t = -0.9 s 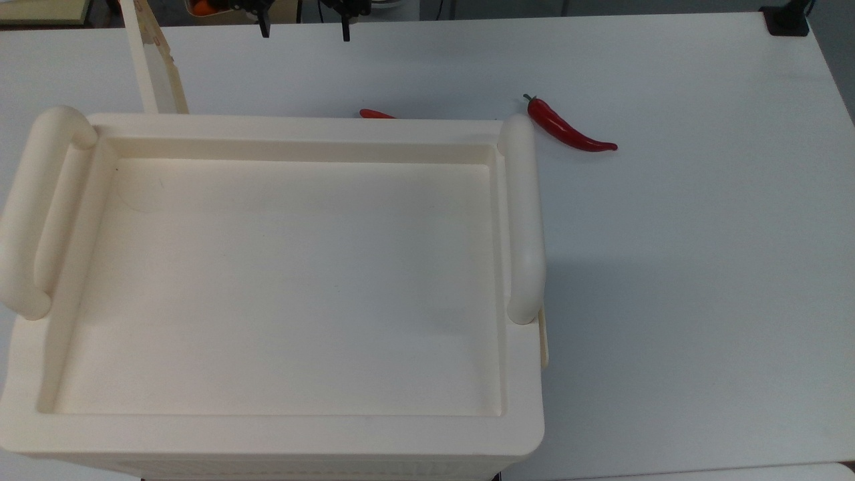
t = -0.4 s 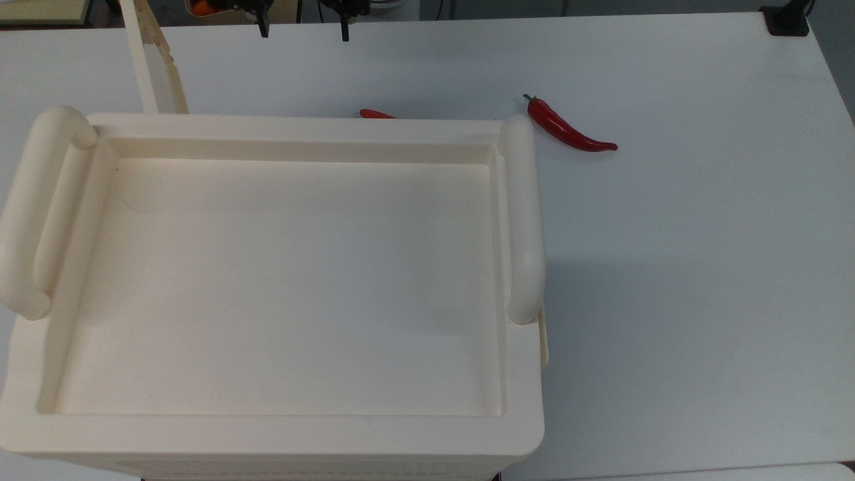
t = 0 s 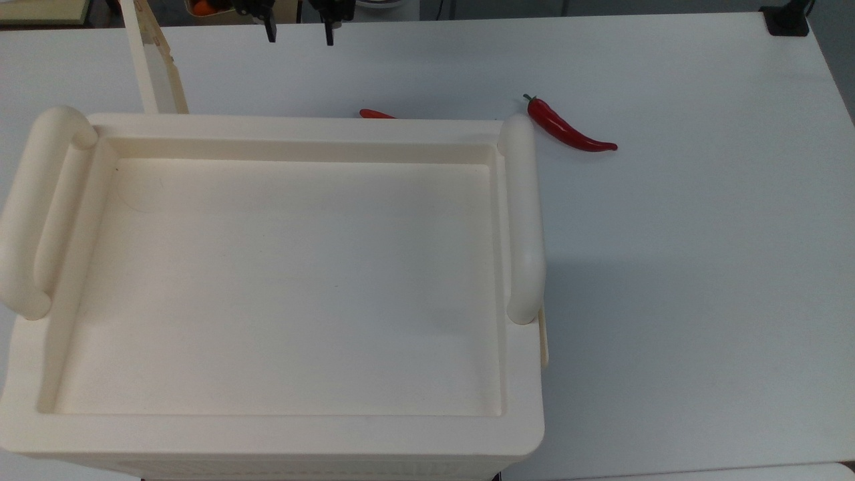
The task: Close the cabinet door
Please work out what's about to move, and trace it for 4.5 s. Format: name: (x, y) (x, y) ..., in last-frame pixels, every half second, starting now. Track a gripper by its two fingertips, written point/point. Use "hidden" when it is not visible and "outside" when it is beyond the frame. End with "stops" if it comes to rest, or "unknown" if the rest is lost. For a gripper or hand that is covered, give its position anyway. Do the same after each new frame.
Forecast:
cream cabinet door: (163, 94) (163, 94) (163, 94) (163, 94) (163, 94) (189, 95) (242, 107) hidden hidden hidden
black robot gripper: (272, 41)/(330, 44) (293, 45)/(302, 45) outside outside (67, 9)/(75, 11) (120, 35)/(130, 35) (210, 70)/(217, 69) (244, 108)/(252, 107) (261, 126)/(269, 126) (284, 110)/(292, 111)

